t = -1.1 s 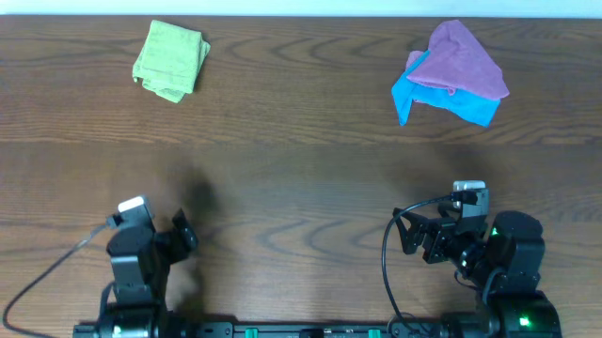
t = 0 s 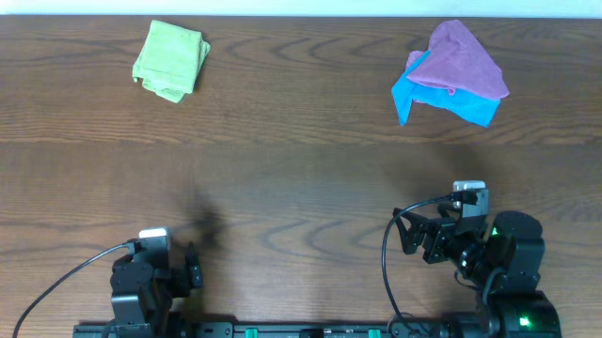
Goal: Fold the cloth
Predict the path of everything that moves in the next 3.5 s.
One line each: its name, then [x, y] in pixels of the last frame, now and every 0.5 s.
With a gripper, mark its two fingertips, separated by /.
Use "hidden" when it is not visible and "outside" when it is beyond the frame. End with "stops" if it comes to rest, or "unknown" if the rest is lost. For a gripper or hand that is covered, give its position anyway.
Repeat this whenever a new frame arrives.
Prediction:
robot's left gripper: [143, 248]/[191, 245] [143, 248]/[191, 245] [143, 248]/[191, 245] [143, 248]/[191, 245] [143, 248]/[191, 245] [143, 248]/[191, 245] [156, 244]/[203, 248] [156, 244]/[203, 248]
robot's right gripper: [396, 211]/[437, 207] [396, 212]/[437, 207] [399, 211]/[440, 208] [408, 222]/[454, 217] stops

